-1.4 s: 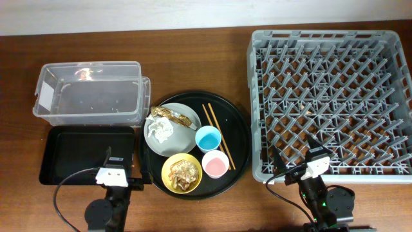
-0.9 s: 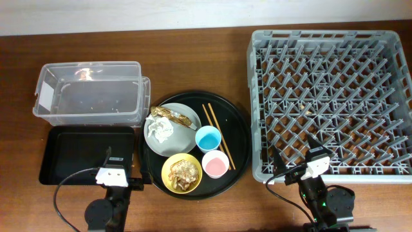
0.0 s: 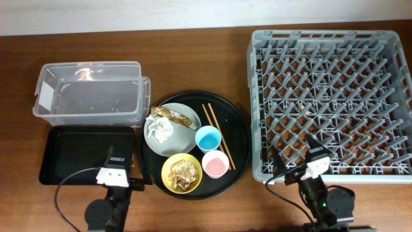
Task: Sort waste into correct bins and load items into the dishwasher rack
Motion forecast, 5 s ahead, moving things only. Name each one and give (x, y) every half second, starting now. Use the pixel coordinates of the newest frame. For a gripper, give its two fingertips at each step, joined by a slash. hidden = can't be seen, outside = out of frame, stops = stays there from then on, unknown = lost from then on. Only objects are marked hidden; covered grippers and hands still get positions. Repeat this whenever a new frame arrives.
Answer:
pink cup: (215, 164) (215, 164) (215, 164) (216, 165) (217, 166) (203, 154) (197, 154) (277, 144) (295, 140) (293, 141) (293, 142)
blue cup: (208, 139) (208, 139) (208, 139) (208, 139) (208, 139) (208, 139) (208, 139) (208, 139) (208, 139) (208, 139) (216, 133)
robot's left gripper: (113, 148)/(148, 150) (132, 143)/(166, 161) (151, 144)/(176, 152) (195, 165)/(209, 169) (213, 166)/(213, 166) (192, 137)/(192, 137) (192, 146)/(192, 146) (186, 134)/(195, 143) (173, 139)/(192, 143) (182, 134)/(202, 140) (198, 137)/(198, 137)
robot's right gripper: (273, 146)/(305, 135) (269, 168)/(300, 147) (274, 161)/(305, 148) (272, 156)/(302, 148) (272, 157)/(302, 149) (234, 167)/(244, 140) (200, 164)/(203, 146) (277, 146)/(291, 145) (292, 132)/(308, 137) (281, 128)/(312, 135) (280, 150)/(311, 152)

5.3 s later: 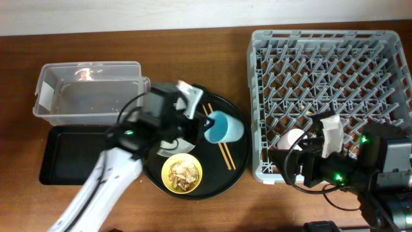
blue cup: (224, 127) (224, 135) (244, 137) (293, 129) (337, 137) (330, 140) stops
yellow bowl: (182, 173) (182, 173) (182, 173) (182, 173) (182, 173) (182, 173) (182, 173) (172, 169) (149, 158) (126, 147) (114, 137)
food scraps: (183, 175) (183, 175) (183, 175) (183, 175) (183, 175) (183, 175) (183, 175) hidden hidden hidden (108, 152)
robot's left gripper: (213, 123)/(213, 123) (221, 129)/(221, 129) (223, 125)/(222, 133) (221, 117)/(220, 138) (221, 117)/(220, 138) (205, 126)/(221, 132) (187, 163)/(204, 167) (204, 176)/(206, 176) (203, 177)/(203, 177) (144, 140)/(144, 140) (109, 129)/(109, 129)
robot's right gripper: (269, 153)/(296, 142) (231, 151)/(243, 126) (235, 150)/(241, 135) (301, 135)/(315, 138) (336, 131)/(352, 141) (319, 118)/(348, 130) (310, 131)/(342, 133) (308, 130)/(337, 136) (307, 131)/(335, 138) stops

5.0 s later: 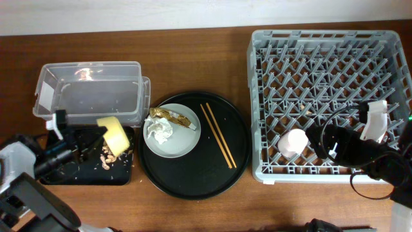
yellow bowl: (114, 136) (116, 136) (143, 148) (178, 164) (196, 174) stops
crumpled white napkin: (158, 129) (158, 129) hidden hidden (158, 129) hidden hidden (126, 106) (126, 106) (126, 106) hidden
robot's left gripper: (107, 129)/(107, 129) (100, 129)/(100, 129) (130, 137)/(130, 137) (200, 171)/(200, 171) (175, 146)/(202, 151) (158, 134)/(163, 134) (126, 93)/(126, 93) (153, 104)/(175, 100) (183, 124)/(183, 124) (110, 93)/(129, 87) (115, 113)/(159, 117)

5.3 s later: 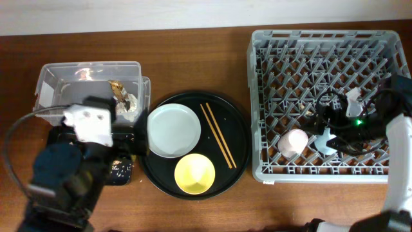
yellow bowl: (194, 173) (194, 173) (197, 168) (201, 159) (206, 149) (310, 94) (331, 86) (309, 92) (303, 93) (303, 93) hidden
grey plate: (172, 130) (172, 130) (172, 131) (171, 132) (170, 133) (170, 133) (170, 133) (170, 133) (171, 149) (294, 79) (342, 86)
robot's left gripper: (100, 100)/(146, 107) (117, 140)/(154, 150) (128, 144)/(162, 156) stops
robot's right gripper: (302, 127)/(325, 143) (297, 129)/(319, 147) (296, 125)/(316, 143) (192, 161)/(217, 150) (217, 164)/(218, 164) (357, 86)/(358, 86) (335, 90)/(336, 90) (231, 113)/(251, 107) (191, 153)/(196, 153) (323, 76)/(323, 76) (356, 78)/(369, 79)

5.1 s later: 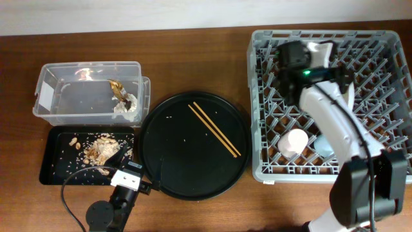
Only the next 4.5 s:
wooden chopstick: (212, 131) (212, 131) (212, 135) (263, 103) (266, 107) stops
wooden chopstick: (217, 129) (218, 129) (224, 128) (224, 128) (224, 128) (246, 94) (267, 108) stops
robot's right gripper: (336, 78)/(354, 77) (204, 137)/(217, 131) (215, 140)/(216, 140) (260, 107)/(271, 106) (219, 135)/(228, 131) (267, 90)/(267, 90) (242, 125)/(280, 112) (327, 153)/(373, 152) (279, 145)/(311, 140) (279, 142)/(310, 138)

